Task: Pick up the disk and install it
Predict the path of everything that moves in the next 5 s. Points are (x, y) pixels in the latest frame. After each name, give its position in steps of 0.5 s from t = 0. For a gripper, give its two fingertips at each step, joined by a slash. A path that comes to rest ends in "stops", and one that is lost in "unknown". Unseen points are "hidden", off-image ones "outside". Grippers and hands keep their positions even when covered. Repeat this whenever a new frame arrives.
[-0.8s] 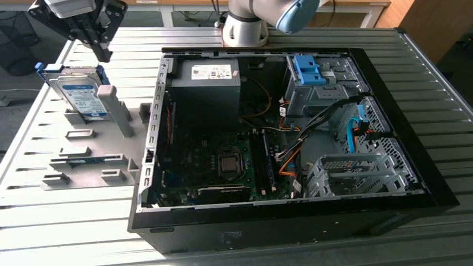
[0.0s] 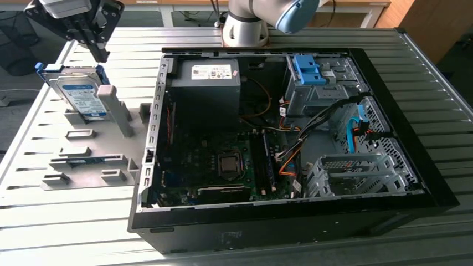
gripper: (106, 61)/(106, 61) (104, 61)/(104, 61) (102, 61)/(102, 61) (100, 61)/(100, 61) (98, 61)/(98, 61) (96, 61)/(96, 61) (94, 61)/(94, 61) (92, 61)/(92, 61) (90, 61)/(90, 61) (88, 60)/(88, 60) (86, 60)/(86, 60)

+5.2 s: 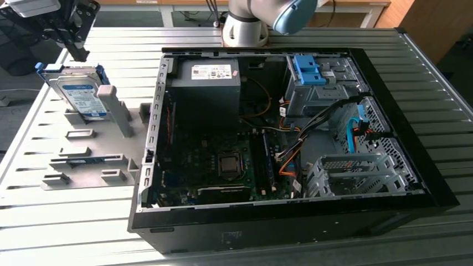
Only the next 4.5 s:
gripper: (86, 60)/(85, 60) (86, 61)/(85, 61) (84, 60)/(83, 60) (81, 60)/(81, 60) (79, 59)/(78, 59) (75, 59)/(75, 59) (72, 58)/(72, 58) (69, 55)/(69, 55) (63, 54)/(63, 54) (55, 54)/(54, 54)

